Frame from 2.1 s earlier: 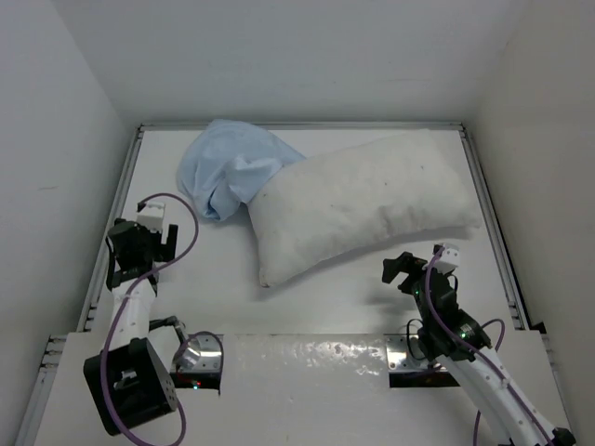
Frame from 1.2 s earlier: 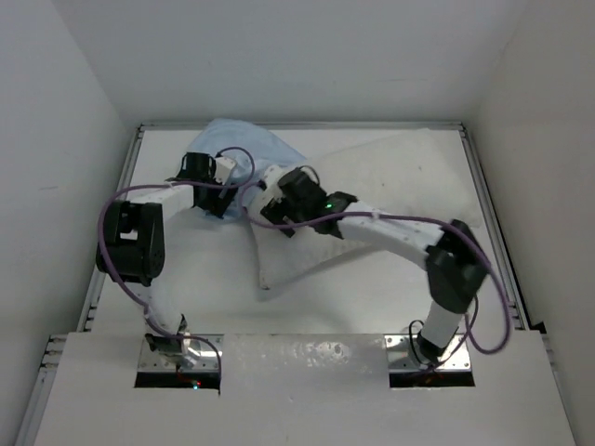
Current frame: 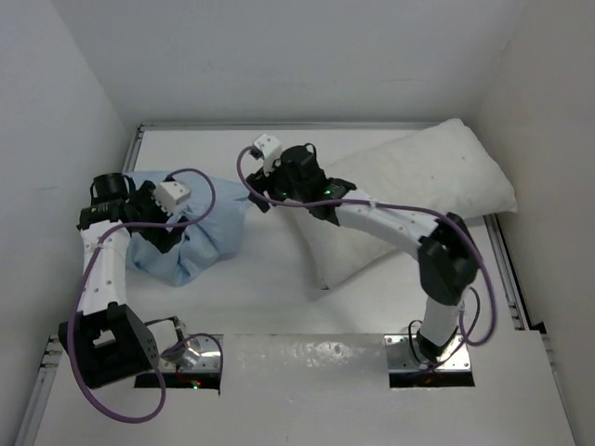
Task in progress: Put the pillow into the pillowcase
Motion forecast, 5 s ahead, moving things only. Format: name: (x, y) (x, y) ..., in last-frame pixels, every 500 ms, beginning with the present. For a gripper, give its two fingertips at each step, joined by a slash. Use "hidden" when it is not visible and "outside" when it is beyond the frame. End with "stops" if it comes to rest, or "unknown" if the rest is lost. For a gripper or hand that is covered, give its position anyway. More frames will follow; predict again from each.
light blue pillowcase: (184, 223) (185, 222) (191, 186) (205, 146) (218, 206) (219, 210) (218, 208) (212, 202) (212, 197) (212, 124) (225, 166)
robot's left gripper: (159, 214)/(182, 239) (199, 212)/(215, 220) (181, 110)/(183, 111) (192, 143)/(194, 145) (155, 237)/(178, 259) (199, 248)/(221, 262) (202, 248)/(204, 249) (160, 220)/(161, 221) (156, 237)/(157, 238) (98, 67)/(101, 67) (145, 210)/(150, 212)
robot's right gripper: (251, 196)/(267, 180) (255, 225)/(272, 214) (275, 216)/(292, 206) (313, 199)/(334, 188) (283, 234)/(295, 225) (280, 220)/(295, 215) (274, 212)/(296, 205) (266, 226)/(287, 216) (266, 222)/(267, 222) (272, 60)/(272, 60) (276, 183)/(277, 183)

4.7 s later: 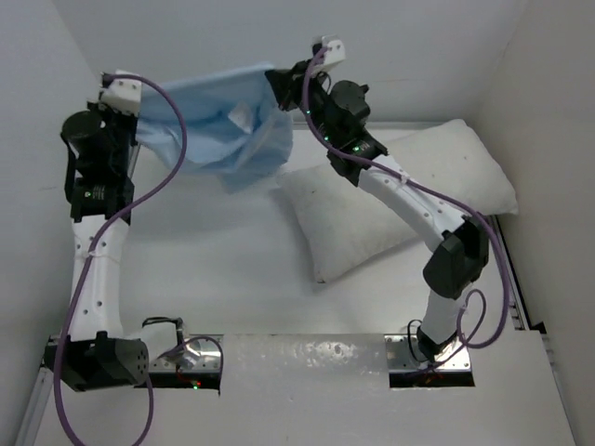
white pillow: (398, 195) (398, 195) (398, 195) (398, 195) (400, 194) (397, 207) (356, 236) (348, 224) (356, 211) (355, 210) (348, 210)
light blue pillowcase: (218, 125) (229, 196) (230, 197) (231, 198) (233, 198) (235, 198) (235, 198) (231, 193) (228, 189) (228, 187) (224, 183)
robot's left gripper: (118, 106)/(120, 106) (137, 226)/(158, 237) (211, 175)/(234, 203) (234, 200)/(235, 201) (220, 165)/(221, 166) (217, 169)/(218, 169) (225, 163)/(226, 163) (223, 180)/(224, 181) (202, 176)/(229, 200) (199, 220)/(217, 232) (206, 219)/(207, 220)
robot's right gripper: (271, 70)/(271, 69) (281, 194)/(282, 193) (283, 185)/(284, 185) (275, 186)/(293, 178) (311, 186)/(333, 161) (339, 200)/(340, 198) (281, 257)/(282, 256) (268, 198)/(269, 198) (273, 203)/(300, 184) (291, 259)/(297, 226) (276, 224)/(276, 223)

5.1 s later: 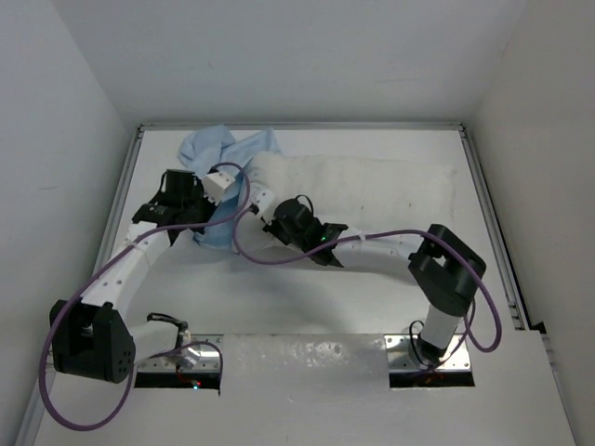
white pillow: (346, 210) (333, 215) (326, 212) (324, 212) (336, 211) (341, 211) (339, 213) (335, 228) (332, 240) stops
light blue pillowcase: (223, 182) (214, 176) (206, 174) (199, 177) (212, 194) (218, 203) (215, 206) (216, 215) (221, 211) (225, 198) (223, 186)
robot's left gripper: (208, 218)/(209, 219) (215, 219)/(217, 220) (232, 221)/(233, 222) (251, 223)/(253, 225) (240, 211)/(253, 238) (237, 158)/(251, 168) (252, 152)/(260, 155) (263, 154)/(265, 154) (295, 177)/(296, 178) (298, 187)/(307, 202) (226, 172)/(243, 187)
robot's right gripper: (275, 221)/(276, 220) (255, 212)/(255, 212) (246, 200)/(247, 199) (244, 195)/(245, 195) (253, 213)/(276, 201) (290, 183)/(316, 165) (296, 174)/(314, 158) (300, 191)/(300, 190) (296, 190)/(297, 190) (314, 167)/(316, 168) (308, 168)/(337, 158)

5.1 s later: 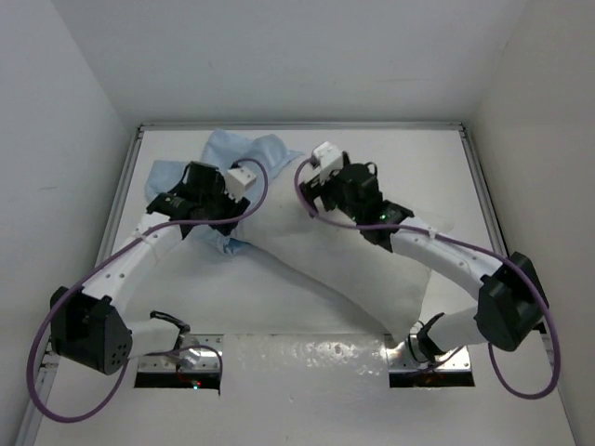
white pillow: (330, 242) (330, 243) (321, 236) (318, 222) (321, 229) (321, 230) (321, 230) (315, 256) (312, 255) (317, 247) (320, 247)
light blue pillowcase: (219, 184) (219, 184) (210, 180) (212, 187) (214, 201) (210, 204) (212, 204) (219, 210) (234, 190) (245, 174) (256, 173)
robot's left gripper: (223, 211)/(237, 223) (223, 236)/(224, 236) (240, 209)/(241, 210) (266, 216)/(266, 218) (248, 213)/(252, 241) (246, 156)/(261, 171) (266, 159)/(270, 161) (291, 163)/(292, 164) (327, 200)/(328, 201) (306, 182)/(317, 215) (235, 207)/(237, 208)
robot's right gripper: (302, 195)/(328, 175) (296, 241)/(306, 222) (284, 204)/(285, 203) (296, 182)/(297, 182) (271, 218)/(293, 206) (294, 180)/(321, 160) (302, 175)/(320, 165) (298, 206)/(298, 205) (317, 178)/(318, 178) (329, 171)/(355, 178) (343, 177)/(354, 173)

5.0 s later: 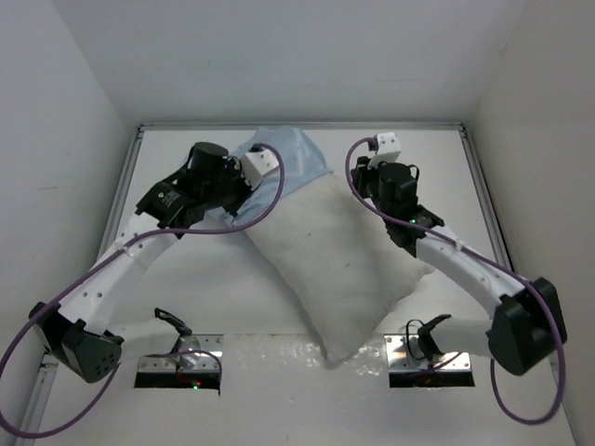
white pillow: (320, 247) (320, 247) (316, 241) (300, 221) (292, 221) (290, 224) (290, 225) (288, 241) (283, 255) (286, 243) (289, 242)
light blue pillowcase: (256, 173) (256, 173) (247, 173) (217, 178) (197, 191) (191, 197) (191, 198) (200, 197) (230, 180) (253, 169) (253, 168)
robot's left gripper: (250, 192)/(251, 194) (217, 221)/(234, 239) (232, 229)/(233, 230) (257, 232)/(258, 233) (260, 232)/(263, 265) (253, 159)/(265, 177) (264, 153)/(273, 157) (277, 154)/(278, 155) (319, 196)/(319, 198) (322, 195)/(324, 203) (299, 173)/(312, 196)
robot's right gripper: (351, 170)/(361, 169) (289, 259)/(309, 232) (290, 235)/(291, 234) (283, 191)/(284, 190) (267, 221)/(291, 211) (296, 162)/(326, 147) (298, 176)/(316, 167) (298, 209)/(298, 208) (299, 209)/(300, 208) (309, 197)/(315, 196) (314, 204)/(346, 188)

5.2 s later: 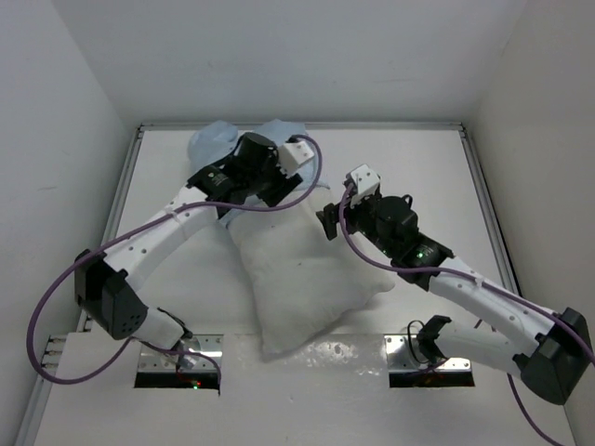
white pillow: (290, 242) (288, 238) (281, 223) (279, 211) (279, 208) (278, 208) (278, 206) (278, 192) stops
light blue pillowcase: (253, 167) (251, 166) (244, 160) (240, 155) (241, 150) (244, 146) (244, 144) (244, 138) stops
robot's left gripper: (272, 174)/(286, 192) (261, 192)/(262, 194) (267, 189)/(268, 190) (278, 191)/(279, 193) (229, 170)/(254, 197) (199, 218)/(217, 228) (205, 200)/(217, 205) (207, 194)/(214, 198) (207, 182)/(223, 190) (219, 187)/(220, 188) (228, 192)/(229, 193)
robot's right gripper: (317, 211)/(347, 192) (288, 248)/(311, 226) (286, 215)/(287, 215) (306, 177)/(307, 177) (308, 188)/(343, 179) (259, 247)/(279, 216) (254, 244)/(273, 217) (269, 216)/(270, 215) (275, 218)/(276, 217) (276, 218)/(276, 217) (274, 200)/(275, 200)

